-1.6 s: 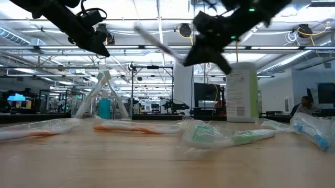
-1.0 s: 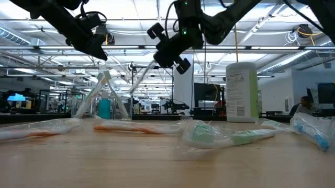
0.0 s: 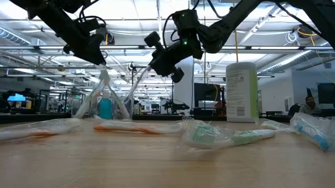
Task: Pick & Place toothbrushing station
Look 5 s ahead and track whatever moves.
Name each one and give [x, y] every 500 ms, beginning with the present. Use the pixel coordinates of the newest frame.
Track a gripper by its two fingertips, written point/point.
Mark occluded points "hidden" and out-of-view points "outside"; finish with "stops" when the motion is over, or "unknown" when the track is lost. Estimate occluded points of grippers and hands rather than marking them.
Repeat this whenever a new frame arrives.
wrapped white toothbrush: [137, 84] [132, 87] [127, 90] [121, 93] stops
wrapped green toothbrush: [115, 94] [109, 92] [105, 91] stops
robot's left gripper: [100, 64]/[106, 64] [99, 66]/[105, 66] [98, 66]/[104, 66] [101, 68]/[106, 67] [105, 65]/[109, 64] [124, 29]/[124, 25] [115, 14]/[105, 5] [119, 25]/[105, 16] [114, 8]/outside outside outside
robot's right gripper: [152, 65]/[151, 64] [140, 63]/[138, 60] [134, 63]/[131, 54] [164, 73]/[163, 65] [179, 67]/[180, 61] [190, 71]/[191, 68] [193, 64]/[195, 62] [193, 65]/[195, 62] [193, 65]/[195, 63] [195, 75]/[196, 74] [200, 88]/[201, 88]

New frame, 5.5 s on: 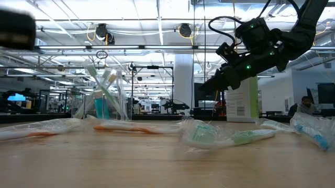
small teal toothpaste tube: hidden hidden hidden hidden hidden [3, 85] [39, 64] [99, 29] [109, 52] [103, 84] [99, 100]
robot's left gripper: outside outside outside outside outside outside [92, 51]/[87, 55] [130, 19]/[132, 20] [113, 36]/[116, 35] [107, 73]/[110, 72] [106, 84]/[110, 83]
robot's right gripper: [200, 88]/[201, 87] [200, 88]/[200, 86] [201, 91]/[202, 90] [200, 89]/[201, 88] [197, 85]/[198, 83] [194, 88]/[195, 89] [193, 87]/[194, 88] [198, 97]/[198, 97] stops

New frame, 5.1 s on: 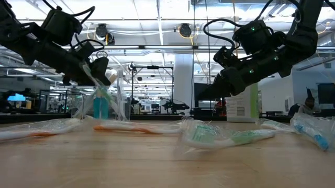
wrapped orange toothbrush: [36, 130] [36, 130] [36, 130] [36, 130] [37, 131] [37, 131] [41, 130] [92, 88] [105, 85] [119, 82] [123, 87]
wrapped orange toothbrush: [152, 127] [152, 127] [152, 127] [152, 127] [153, 127] [158, 127] [162, 128] stops
robot's left gripper: [106, 85]/[111, 84] [111, 62]/[118, 59] [118, 26]/[117, 16] [95, 80]/[96, 71] [69, 125]/[76, 116] [69, 129]/[77, 119] [85, 116]/[85, 114] [123, 42]/[123, 42] [123, 19]/[123, 19] [123, 42]/[123, 42] [125, 64]/[126, 64]
robot's right gripper: [198, 97]/[198, 97] [198, 97]/[198, 97] [199, 98]/[199, 99] [201, 102]/[201, 102] [201, 102]/[201, 102] [201, 103]/[201, 102] [201, 103]/[201, 102] [201, 103]/[201, 103] [201, 103]/[202, 103] [203, 105]/[203, 105] [205, 105]/[205, 105]

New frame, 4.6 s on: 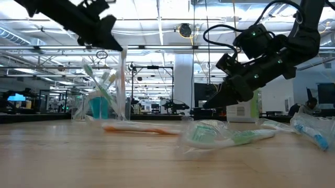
wrapped orange toothbrush: [121, 81] [124, 88] [125, 88] [124, 90] stops
wrapped green and white toothbrush: [228, 137] [228, 137] [228, 137] [228, 137] [221, 114] [205, 58] [189, 2] [173, 11] [173, 11] [170, 12] [159, 16]
robot's left gripper: [123, 50]/[123, 50] [126, 63]/[126, 63] [127, 49]/[131, 49] [126, 33]/[130, 32] [126, 34]/[130, 33] [129, 34]/[132, 31] [136, 22]/[136, 19] [149, 20]/[146, 16] [153, 7]/[153, 2] outside outside
robot's right gripper: [205, 106]/[205, 106] [204, 105]/[205, 105] [198, 89]/[199, 92] [236, 78]/[226, 82] [252, 132]/[234, 131] [216, 114]/[214, 114] outside outside/[166, 0] [166, 3]/[166, 4] [166, 5]/[166, 6] [165, 26]/[165, 29]

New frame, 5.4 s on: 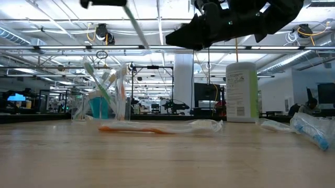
wrapped green and white toothbrush: [132, 20] [101, 41] [82, 62] [80, 83] [83, 89] [88, 91] stops
robot's left gripper: [127, 2]/[127, 1] [87, 24]/[88, 24] [80, 61]/[81, 61] [83, 77]/[84, 77] [87, 79]/[91, 79] [95, 53]/[101, 51] [102, 38]/[102, 29] [88, 44]/[79, 33] [72, 90]/[74, 84] [93, 104]/[105, 101] [92, 119]/[103, 118]
robot's right gripper: [167, 39]/[168, 42] [167, 39]/[168, 42] [167, 39]/[168, 42] [167, 39]/[168, 42] [167, 36]/[167, 40] [167, 36]/[167, 40] [170, 45]/[169, 49] [171, 42]/[170, 46] stops

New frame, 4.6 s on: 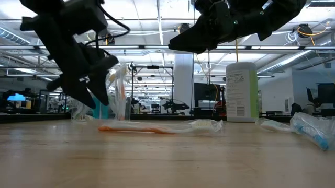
wrapped green toothbrush: [104, 91] [110, 91] [110, 91] [110, 91] [110, 91] [112, 91] [115, 91] stops
small teal toothpaste tube: [96, 105] [102, 105] stops
robot's left gripper: [96, 108]/[108, 105] [94, 117]/[105, 114] [90, 86]/[99, 82] [87, 77]/[96, 75] [105, 68]/[113, 66] [75, 60]/[78, 60] [100, 74]/[100, 74] [113, 67]/[113, 67] [116, 44]/[116, 44] [118, 72]/[118, 72] [125, 71]/[125, 71]

